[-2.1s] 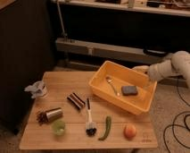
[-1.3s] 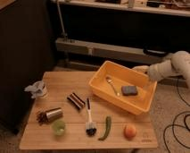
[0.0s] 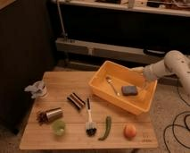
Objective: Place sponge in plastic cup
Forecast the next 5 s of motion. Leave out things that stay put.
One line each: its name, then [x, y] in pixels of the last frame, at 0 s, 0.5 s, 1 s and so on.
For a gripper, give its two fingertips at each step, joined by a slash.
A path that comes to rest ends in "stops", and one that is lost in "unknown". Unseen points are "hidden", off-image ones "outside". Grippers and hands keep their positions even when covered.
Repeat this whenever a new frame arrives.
gray-blue sponge: [130, 90] [130, 90] [130, 90] [130, 90] [130, 91] [130, 91] [130, 92] [131, 92] [131, 93] [134, 89] [138, 82]
robot's right gripper: [139, 88]/[128, 72] [136, 94]/[123, 80] [130, 96]/[117, 83] [128, 98]/[115, 86] [130, 99]/[117, 87] [134, 99]/[122, 86] [134, 98]/[123, 86] [130, 95]/[126, 90] [129, 92]/[128, 91] [131, 88]/[130, 87] [134, 81]/[134, 80]

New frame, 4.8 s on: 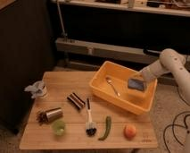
gray-blue sponge: [137, 85] [139, 77] [132, 78] [118, 84] [98, 87] [95, 88] [94, 87] [76, 89] [57, 95] [54, 103] [51, 107]
robot's right gripper: [134, 84]/[133, 83] [135, 76]/[134, 75] [129, 76]/[128, 75] [113, 83]/[112, 82] [95, 85]/[94, 85] [92, 85]/[91, 85] [92, 85]/[91, 85] [73, 86]/[72, 86] [55, 93]/[53, 93] [53, 103]/[52, 103] [53, 102]/[52, 103]

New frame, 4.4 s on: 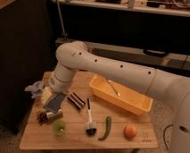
gray-blue sponge: [55, 102] [51, 107] [48, 111] [44, 115] [48, 119] [51, 121] [54, 124] [56, 125] [58, 126] [59, 125] [56, 127]
robot's right gripper: [53, 101]/[52, 102] [53, 102]/[52, 103] [51, 104]/[50, 105] [41, 115]/[39, 116] [44, 121]/[42, 121] [48, 121]/[47, 122] [51, 124]/[50, 124] [54, 125]/[53, 125] [56, 125]/[54, 126] [63, 123]/[49, 128] [65, 121]/[44, 129]

